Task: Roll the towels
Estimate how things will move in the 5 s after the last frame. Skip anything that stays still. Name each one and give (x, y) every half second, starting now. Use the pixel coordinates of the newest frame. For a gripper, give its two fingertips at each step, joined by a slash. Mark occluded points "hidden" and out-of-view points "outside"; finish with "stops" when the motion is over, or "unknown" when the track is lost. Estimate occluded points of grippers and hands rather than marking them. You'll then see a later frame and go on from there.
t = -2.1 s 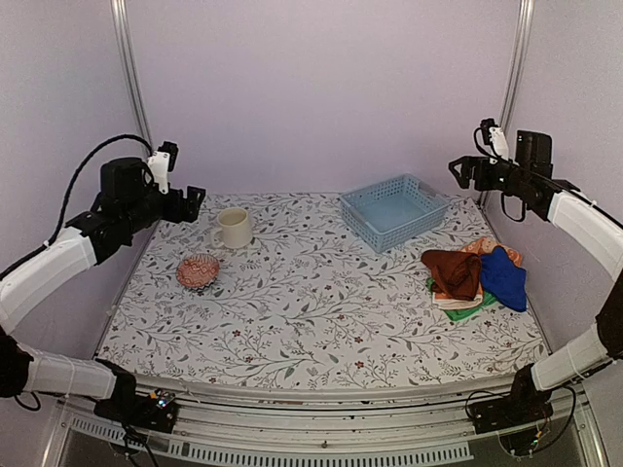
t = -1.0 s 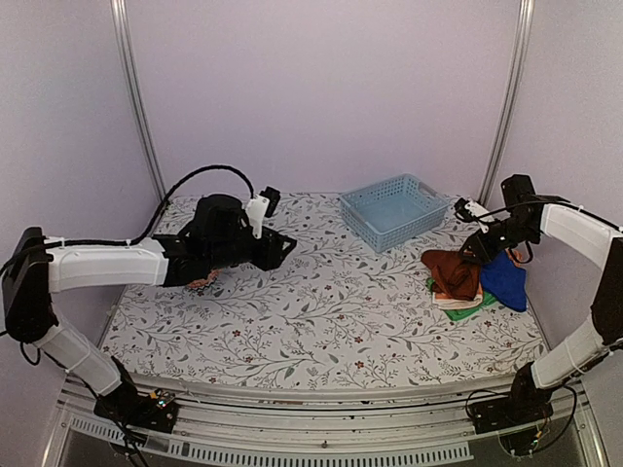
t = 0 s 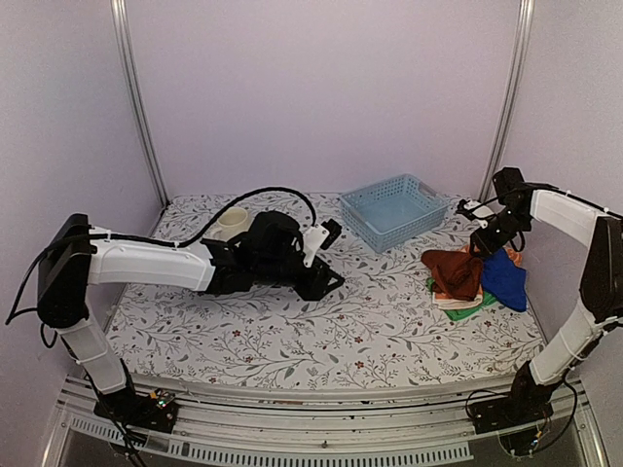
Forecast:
dark red towel: (455, 272) (455, 272) (389, 234) (366, 266) (372, 291) (387, 309) (391, 314) (385, 297) (373, 266) (353, 279) (347, 295)
robot's left gripper: (329, 269)/(343, 282) (326, 268)/(341, 281) (262, 232)/(282, 239) (207, 208)/(231, 209) (268, 252)/(286, 261) (323, 249)/(335, 254) (334, 279)/(346, 286) (341, 283)/(341, 283) (311, 234)/(311, 234) (265, 238)/(269, 240) (255, 242)/(267, 246)
robot's right gripper: (471, 252)/(481, 245) (471, 253)/(472, 252) (396, 191)/(396, 190) (367, 162)/(367, 162) (437, 246)/(438, 244) (443, 287)/(446, 276) (447, 289)/(459, 278) (453, 297)/(460, 291) (445, 242)/(445, 241) (449, 268)/(452, 259) (443, 265)/(447, 256)

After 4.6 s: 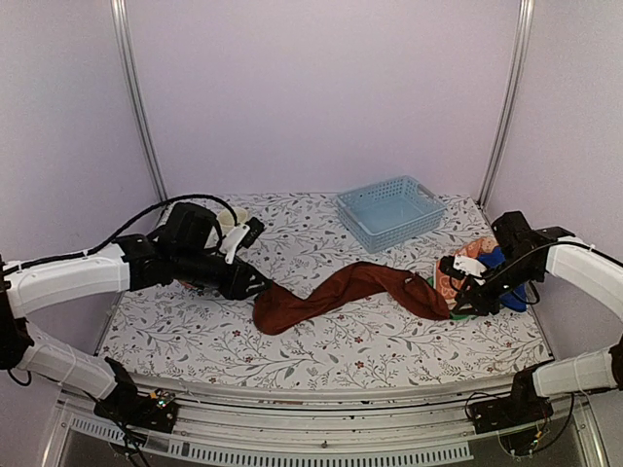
dark red towel: (349, 295) (347, 295) (347, 295) (347, 295) (347, 295) (340, 288) (337, 290) (337, 295) (336, 300) (335, 305) (335, 310)
red patterned bowl: (198, 271) (198, 271) (198, 271) (198, 271) (198, 271) (198, 271) (196, 271) (193, 271) (190, 270) (187, 270) (185, 269)
robot's left gripper: (262, 278)/(270, 283) (255, 248)/(269, 252) (254, 276)/(269, 279) (251, 278)/(267, 282) (255, 283)/(272, 288) (264, 275)/(264, 275) (217, 178)/(217, 178) (205, 250)/(216, 256) (216, 256)/(227, 257) (231, 283)/(243, 284) (215, 275)/(228, 275)
robot's right gripper: (454, 310)/(456, 298) (436, 261)/(441, 253) (419, 278)/(426, 272) (418, 281)/(425, 275) (415, 284)/(421, 279) (417, 275)/(418, 275) (451, 177)/(452, 176) (466, 310)/(467, 298) (449, 270)/(455, 261) (443, 276)/(451, 270) (442, 278)/(452, 272)

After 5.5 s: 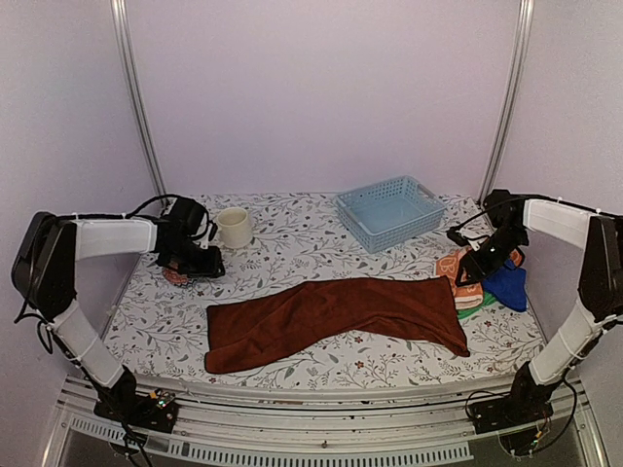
dark red towel: (334, 315) (334, 315) (334, 315) (334, 315) (334, 315) (342, 313) (348, 311) (348, 311) (348, 311) (340, 303) (329, 284)
orange patterned towel: (470, 270) (470, 270) (470, 250) (470, 242) stops
dark blue towel: (502, 278) (502, 278) (498, 265) (496, 260) stops
green towel: (460, 298) (460, 298) (458, 270) (458, 259) stops
robot's left gripper: (212, 273)/(224, 273) (211, 269)/(223, 269) (210, 279)/(222, 279) (207, 279)/(222, 279) (208, 284)/(222, 284) (207, 285)/(222, 285) (210, 298)/(227, 298) (211, 304)/(225, 303) (217, 308)/(225, 308) (220, 305)/(220, 305) (201, 233)/(201, 233)
robot's right gripper: (457, 283)/(468, 278) (482, 311)/(483, 311) (464, 276)/(465, 276) (452, 257)/(459, 255) (445, 275)/(452, 274) (448, 276)/(449, 276) (455, 264)/(455, 264) (453, 264)/(454, 264) (453, 265)/(454, 265) (452, 265)/(453, 265) (456, 206)/(457, 206)

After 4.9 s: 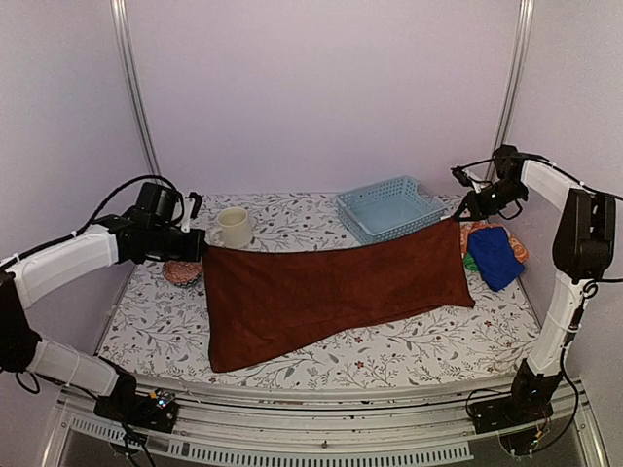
dark red towel: (329, 289) (325, 247) (325, 236) (328, 272) (332, 309) (332, 315) (332, 313) (331, 311) (335, 316) (338, 319) (340, 320)
robot's left gripper: (206, 249)/(207, 249) (175, 186)/(176, 186) (140, 198)/(140, 198) (149, 242)/(149, 242) (201, 275)/(201, 275) (201, 259)/(209, 258) (211, 271)/(220, 270) (208, 351)/(208, 351) (201, 368)/(201, 368) (195, 378)/(195, 377) (196, 323)/(211, 321)
robot's right gripper: (455, 219)/(456, 218) (477, 143)/(478, 143) (494, 179)/(494, 178) (489, 221)/(490, 220) (457, 254)/(457, 254) (451, 243)/(457, 240) (459, 266)/(466, 260) (464, 323)/(468, 315) (472, 343)/(475, 335) (482, 358)/(483, 348) (475, 296)/(478, 286)

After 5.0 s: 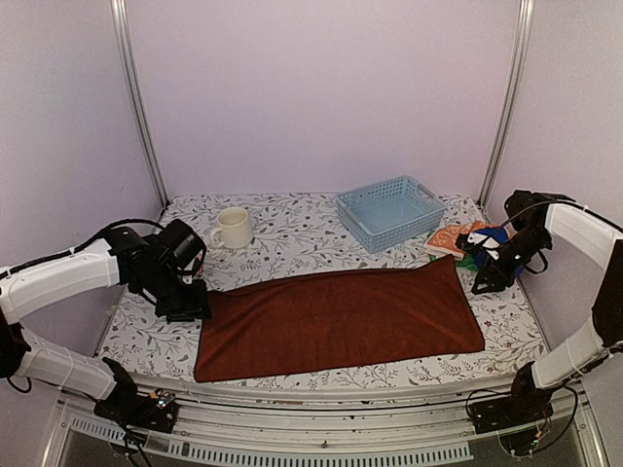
dark red towel: (340, 320) (340, 320) (340, 320) (340, 320) (338, 320) (337, 317) (337, 314) (339, 307) (337, 302) (336, 312) (337, 320)
robot's left gripper: (194, 319)/(211, 317) (208, 277)/(224, 285) (209, 286)/(220, 301) (214, 288)/(215, 290) (212, 282)/(212, 282) (213, 277)/(213, 277) (206, 272)/(207, 272) (208, 264)/(208, 264) (207, 256)/(207, 256) (201, 270)/(202, 270) (209, 295)/(209, 295)
robot's right gripper: (474, 292)/(477, 282) (463, 261)/(469, 253) (460, 262)/(466, 254) (456, 256)/(463, 249) (451, 257)/(458, 251) (447, 257)/(452, 254) (456, 243)/(457, 243) (458, 238)/(458, 238) (456, 237)/(456, 236) (467, 252)/(467, 251) (475, 273)/(475, 272)

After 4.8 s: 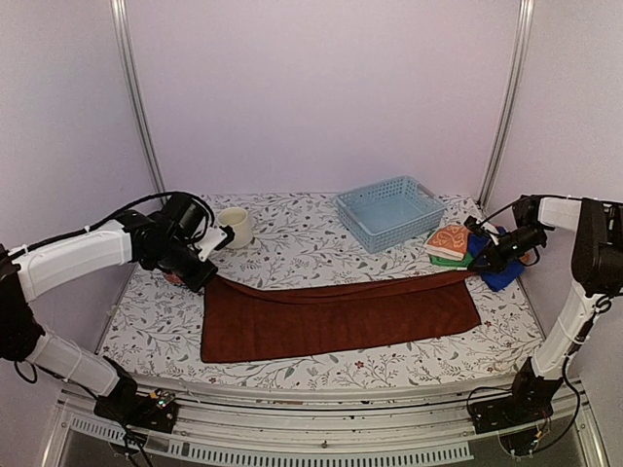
robot's left gripper: (211, 279)/(212, 279) (197, 303)/(197, 303) (190, 322)/(191, 322) (189, 334)/(190, 335) (193, 340)/(193, 340) (195, 340)/(197, 350) (198, 290)/(202, 297) (213, 263)/(228, 264) (220, 307)/(225, 305) (215, 315)/(216, 314) (198, 294)/(202, 292)
robot's right gripper: (470, 267)/(471, 267) (478, 282)/(478, 282) (478, 296)/(478, 295) (479, 310)/(479, 309) (480, 315)/(480, 314) (481, 324)/(482, 319) (486, 283)/(487, 275) (457, 285)/(460, 282) (455, 293)/(459, 291) (455, 303)/(458, 301) (449, 281)/(453, 279)

